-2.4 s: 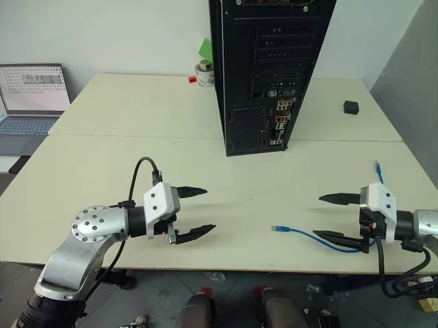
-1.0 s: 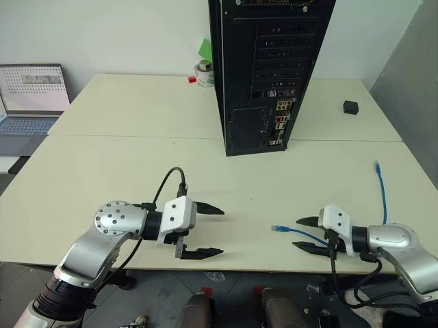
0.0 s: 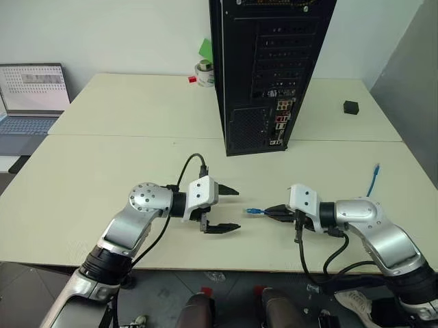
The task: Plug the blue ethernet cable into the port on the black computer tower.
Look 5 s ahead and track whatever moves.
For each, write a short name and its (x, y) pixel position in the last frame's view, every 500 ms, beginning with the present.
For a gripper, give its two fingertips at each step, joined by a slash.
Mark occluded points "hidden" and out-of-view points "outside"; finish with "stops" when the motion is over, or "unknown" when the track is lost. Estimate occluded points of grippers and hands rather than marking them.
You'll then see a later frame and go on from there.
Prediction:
blue ethernet cable: (324, 215) (320, 215) (319, 215) (318, 215) (317, 215) (317, 216) (318, 218) (315, 216) (311, 215) (307, 213) (307, 212)
left gripper: (240, 193)/(241, 226) (246, 201)/(246, 219) (245, 206)/(245, 218) (243, 206)/(243, 222) (243, 205)/(243, 221) (242, 207)/(244, 216) (244, 207)/(243, 215) (244, 198)/(239, 207) (242, 192)/(237, 202) (240, 186)/(235, 196) (239, 178)/(237, 196)
right gripper: (264, 210)/(264, 214) (257, 210)/(258, 213) (256, 210)/(256, 213) (255, 209)/(256, 213) (255, 209)/(255, 213) (256, 209)/(256, 214) (266, 199)/(263, 215) (263, 191)/(259, 211) (251, 192)/(248, 204) (239, 192)/(237, 197) (239, 190)/(237, 195)

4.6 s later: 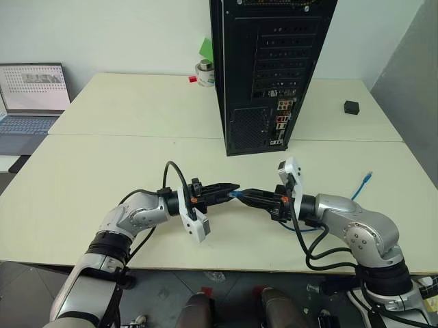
blue ethernet cable: (307, 213) (307, 212) (318, 190) (322, 187) (326, 184) (325, 184) (325, 184) (324, 184) (320, 183) (317, 182) (320, 185)
left gripper: (240, 186)/(235, 196) (239, 176)/(237, 195) (223, 135)/(237, 154) (225, 132)/(241, 149) (227, 129)/(244, 146) (229, 134)/(246, 149) (229, 135)/(247, 148) (228, 135)/(247, 149) (228, 135)/(246, 148) (227, 135)/(244, 148) (220, 133)/(234, 149)
right gripper: (239, 191)/(237, 197) (239, 189)/(237, 195) (274, 136)/(271, 140) (279, 130)/(277, 134) (283, 124)/(281, 128) (284, 124)/(281, 128) (283, 122)/(281, 126) (283, 122)/(280, 126) (279, 120)/(276, 124) (280, 120)/(275, 126) (300, 120)/(279, 135)

